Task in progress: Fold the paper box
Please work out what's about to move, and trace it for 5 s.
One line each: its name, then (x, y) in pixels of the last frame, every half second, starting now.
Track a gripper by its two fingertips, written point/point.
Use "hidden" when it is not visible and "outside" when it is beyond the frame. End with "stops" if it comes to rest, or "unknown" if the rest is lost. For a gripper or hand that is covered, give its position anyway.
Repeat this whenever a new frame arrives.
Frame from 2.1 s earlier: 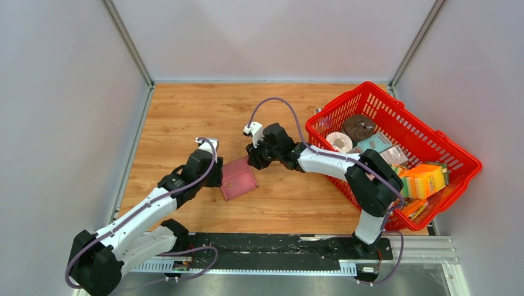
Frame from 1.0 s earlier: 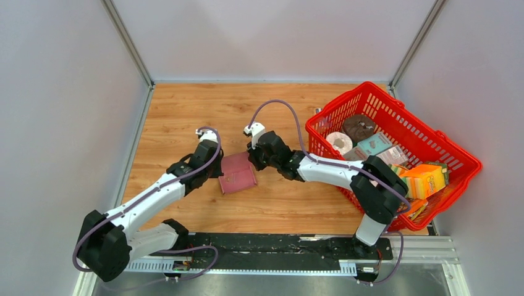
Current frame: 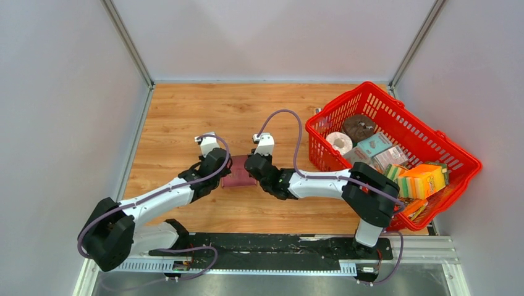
pink paper box: (239, 172) (237, 174) (236, 177) (237, 180) (237, 176) (238, 181) (235, 181) (236, 180) (237, 182) stops
robot's left gripper: (221, 162)/(221, 162) (222, 165)/(222, 165) (221, 170)/(221, 170) (221, 172)/(221, 172) (220, 173)/(220, 173) (219, 176)/(223, 176) (217, 191)/(225, 191) (208, 173)/(214, 172) (223, 168)/(226, 168) (230, 167)/(232, 167) (229, 177)/(230, 176)
robot's right gripper: (254, 160)/(254, 160) (254, 165)/(254, 165) (252, 173)/(253, 173) (260, 184)/(276, 182) (254, 184)/(276, 176) (236, 171)/(254, 157) (231, 176)/(246, 165) (230, 180)/(235, 177) (232, 187)/(237, 184) (233, 188)/(238, 186) (244, 198)/(249, 196)

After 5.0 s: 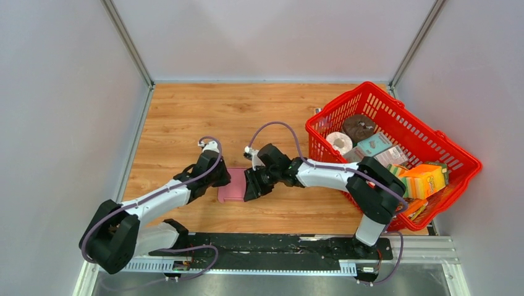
pink paper box: (234, 185) (237, 186) (240, 184) (238, 184) (238, 185) (239, 187) (240, 187) (242, 186) (243, 184) (244, 187) (246, 190)
robot's left gripper: (229, 177)/(230, 177) (229, 180)/(230, 180) (238, 185)/(241, 184) (213, 175)/(224, 173) (221, 180)/(227, 179) (217, 178)/(226, 175) (217, 186)/(227, 182) (225, 188)/(233, 183) (229, 181)/(232, 178) (233, 188)/(236, 184) (236, 195)/(237, 190)
robot's right gripper: (244, 200)/(249, 197) (242, 206)/(246, 205) (255, 176)/(263, 175) (258, 185)/(267, 184) (253, 182)/(257, 182) (253, 180)/(255, 180) (255, 179)/(256, 179) (256, 178)/(256, 178) (258, 182)/(267, 181) (247, 204)/(260, 183) (245, 204)/(253, 182)

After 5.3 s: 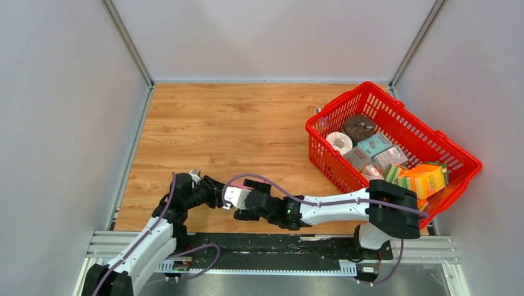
pink paper box: (246, 193) (249, 198) hidden (265, 193) stops
robot's left gripper: (236, 193)/(237, 188) (236, 193)/(236, 187) (225, 191)/(230, 180) (225, 183)/(231, 181) (237, 179)/(244, 180) (246, 178)/(250, 179) (249, 181)/(251, 181) (248, 184)/(250, 184) stops
robot's right gripper: (246, 205)/(252, 185) (248, 197)/(251, 189) (253, 195)/(255, 190) (260, 198)/(263, 193) (260, 199)/(264, 194) (260, 201)/(263, 195) (260, 201)/(264, 195) (260, 201)/(264, 196) (258, 203)/(265, 194) (267, 197)/(281, 186) (285, 201)/(288, 199)

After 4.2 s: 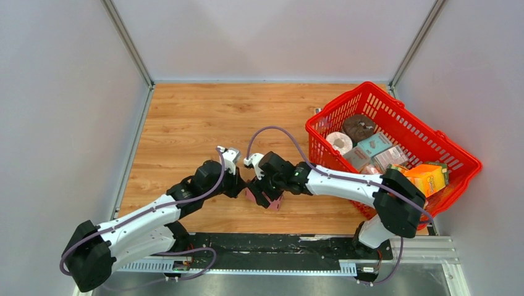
robot's right gripper: (258, 203)/(268, 190) (280, 196)/(286, 193) (283, 201)/(288, 199) (275, 203)/(292, 193) (267, 203)/(281, 187) (265, 200)/(277, 187) (267, 197)/(273, 190) (263, 201)/(277, 187) (278, 196)/(287, 190) (283, 199)/(286, 197) (282, 197)/(283, 197)

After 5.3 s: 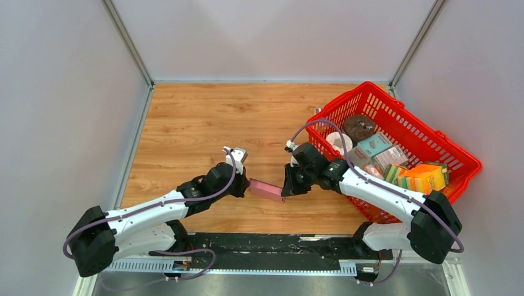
robot's right gripper: (281, 195)/(282, 195) (273, 189)/(276, 188) (289, 190)/(296, 187) (283, 183)/(288, 180) (285, 184)/(291, 181) (289, 186)/(294, 183) (288, 183)/(288, 183) (287, 185)/(287, 185) stops

